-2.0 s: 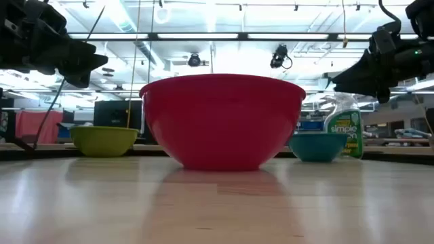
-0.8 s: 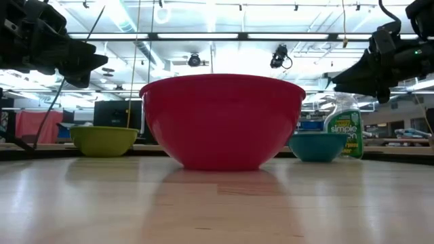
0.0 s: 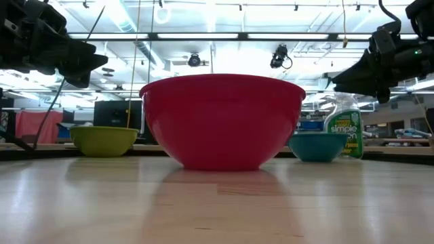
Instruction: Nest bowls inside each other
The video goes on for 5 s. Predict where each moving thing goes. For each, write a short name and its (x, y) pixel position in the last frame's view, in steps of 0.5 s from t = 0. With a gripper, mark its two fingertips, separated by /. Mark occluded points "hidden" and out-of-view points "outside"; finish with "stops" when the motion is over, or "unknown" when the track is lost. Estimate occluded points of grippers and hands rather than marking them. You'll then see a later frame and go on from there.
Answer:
orange bowl: hidden hidden hidden hidden hidden hidden hidden hidden hidden (12, 96) (22, 96)
robot's left gripper: (105, 59)/(94, 51) (105, 60)/(94, 50) (105, 60)/(94, 50) (68, 42)/(44, 26) outside outside outside outside outside outside outside
robot's right gripper: (332, 83)/(334, 90) (332, 83)/(334, 90) (331, 65)/(335, 73) (306, 27)/(307, 34) outside outside outside outside outside (94, 83)/(110, 88) (153, 37)/(173, 53)

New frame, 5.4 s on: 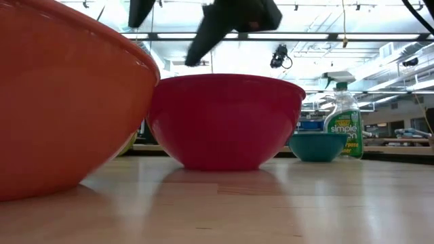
large red bowl: (222, 121) (221, 121) (220, 121) (219, 122) (219, 122) (219, 123) (220, 123) (223, 123) (232, 124) (240, 125) (240, 125)
orange bowl: (31, 96) (47, 97) (64, 98) (87, 58) (110, 18) (170, 41) (222, 81) hidden hidden hidden hidden
robot's left gripper: outside outside outside outside outside outside outside outside outside (57, 4)/outside (84, 40)/(71, 30)
robot's right gripper: (136, 37)/(188, 70) (138, 104)/(177, 120) (178, 117)/(182, 119) (98, 84)/(100, 85) (141, 6)/(142, 7) (244, 36)/(244, 36) (257, 94)/(257, 94) (257, 118)/(262, 117) (265, 96)/(280, 94) (274, 83)/(283, 80) (306, 79)/(315, 77)

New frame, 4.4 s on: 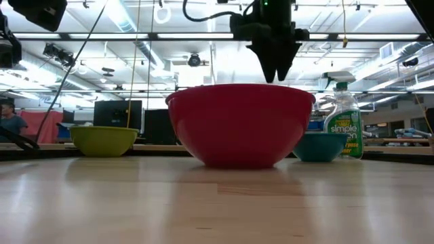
lime green bowl: (103, 141) (103, 141) (103, 141) (103, 141) (103, 141) (102, 140) (101, 139) (107, 132) (140, 101) (174, 71) (209, 60)
robot's left gripper: outside (78, 35)/(63, 24) (120, 75)/(119, 72) (118, 111)/(120, 116) (124, 116)/(127, 121) (114, 130)/(116, 135) (112, 131)/(112, 134) (111, 135)/(111, 135) (129, 110)/(129, 110) (156, 63)/(156, 63) (181, 42)/(181, 42)
robot's right gripper: (271, 82)/(282, 80) (301, 78)/(309, 76) (298, 77)/(307, 77) (275, 69)/(284, 71) (262, 62)/(270, 65) (259, 60)/(267, 63) (257, 57)/(265, 61) (257, 57)/(265, 61) (260, 59)/(269, 63) (276, 68)/(284, 70) (303, 71)/(310, 71)

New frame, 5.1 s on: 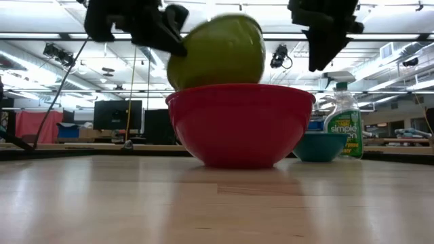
lime green bowl: (216, 59) (245, 84) hidden hidden hidden hidden hidden hidden hidden hidden hidden
teal bowl: (317, 147) (317, 147) (317, 147) (317, 147) (317, 147) (317, 147) (325, 132) (285, 81) hidden hidden hidden
robot's left gripper: (186, 53)/(185, 53) (206, 87)/(206, 87) (211, 83)/(200, 91) (170, 45)/(157, 46) (143, 31)/(132, 27) (135, 28)/(122, 23) (134, 30)/(121, 25) (134, 34)/(122, 29) (134, 37)/(123, 32) stops
robot's right gripper: (311, 71)/(319, 70) (305, 67)/(313, 67) (303, 65)/(312, 65) (329, 101)/(333, 96) (322, 130)/(323, 120) (328, 145)/(327, 137) (330, 139)/(330, 139) (290, 71)/(291, 71) (247, 96)/(247, 96) (233, 109)/(232, 107) (247, 84)/(249, 89)

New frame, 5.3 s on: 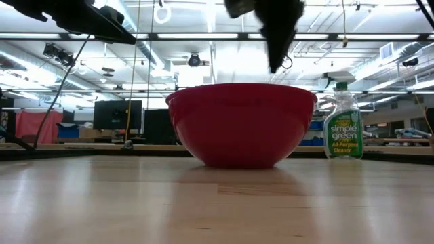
small pink bowl: hidden hidden hidden hidden hidden (427, 84) (290, 58) (241, 80) hidden hidden hidden
robot's left gripper: (134, 40)/(122, 36) (133, 41)/(123, 35) (133, 41)/(123, 35) (132, 45)/(121, 39) (132, 45)/(121, 39) (131, 45)/(120, 40) (131, 46)/(120, 40) (131, 47)/(121, 41) (133, 48)/(124, 42) (132, 48)/(124, 42) (119, 21)/(102, 9)
robot's right gripper: (272, 68)/(273, 72) (392, 74)/(392, 75) outside outside outside outside (285, 61)/(286, 61) (233, 95)/(234, 95) (244, 128)/(244, 128) (232, 84)/(236, 86) (236, 64)/(239, 67)

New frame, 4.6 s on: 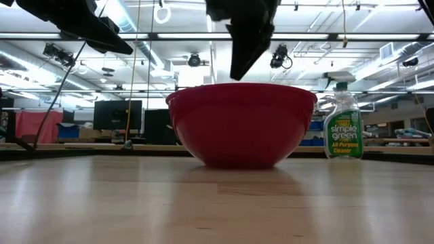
robot's left gripper: (131, 50)/(122, 44) (118, 18)/(101, 6) (107, 39)/(88, 24) (102, 44)/(87, 31) (97, 44)/(81, 32) (83, 45)/(62, 34) (84, 34)/(63, 23) (117, 53)/(112, 47) (119, 56)/(115, 49) stops
robot's right gripper: (233, 78)/(237, 79) (243, 61)/(246, 66) (288, 65)/(290, 70) (304, 73)/(305, 78) (317, 70)/(318, 76) (322, 75)/(322, 82) (324, 83)/(323, 89) (326, 92)/(325, 96) stops

